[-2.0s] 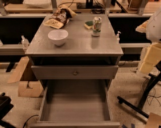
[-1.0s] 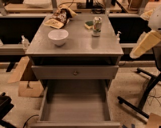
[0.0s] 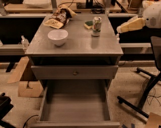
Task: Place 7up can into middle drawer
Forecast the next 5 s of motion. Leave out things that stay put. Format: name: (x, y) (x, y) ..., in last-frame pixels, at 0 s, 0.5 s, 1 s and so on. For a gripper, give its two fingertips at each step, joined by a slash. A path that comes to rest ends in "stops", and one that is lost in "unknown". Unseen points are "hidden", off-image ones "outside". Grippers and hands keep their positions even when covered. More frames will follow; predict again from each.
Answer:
green and silver 7up can: (97, 26) (97, 26) (97, 26) (97, 26) (97, 26) (95, 26) (94, 26) (93, 27) (92, 26) (93, 26) (95, 30)
robot gripper with yellow fingers: (118, 30)/(124, 25) (114, 30)/(120, 25) (104, 29)/(110, 25) (96, 28)/(101, 24) (90, 28)/(94, 23) (86, 28)/(90, 23) (86, 26)/(88, 23) (85, 26)/(88, 23) (85, 25)/(88, 22) (85, 26)/(88, 22) (87, 31)/(91, 25)

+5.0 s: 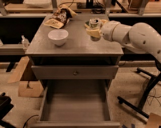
green and silver 7up can: (95, 30) (96, 36) (97, 46) (99, 59) (100, 69) (98, 77) (91, 84) (84, 91) (81, 93) (80, 93) (78, 93)
robot gripper with yellow fingers: (87, 31)/(91, 25) (88, 38)/(92, 32) (89, 48)/(93, 41) (90, 60)/(95, 52) (91, 70)/(97, 63) (89, 77)/(95, 71) (83, 85)/(89, 79) (77, 92)/(83, 87) (75, 94)/(80, 89) (74, 95)/(79, 89) (72, 94)/(77, 89)

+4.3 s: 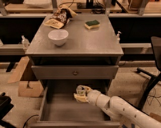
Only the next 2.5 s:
green and silver 7up can: (81, 94) (79, 93) (77, 93) (76, 92) (75, 93) (75, 94)
robot gripper with yellow fingers: (74, 95)/(80, 89) (73, 94)/(78, 89) (71, 94)/(76, 89) (70, 94)/(75, 89) (70, 95)/(74, 90) (70, 96)/(74, 91)

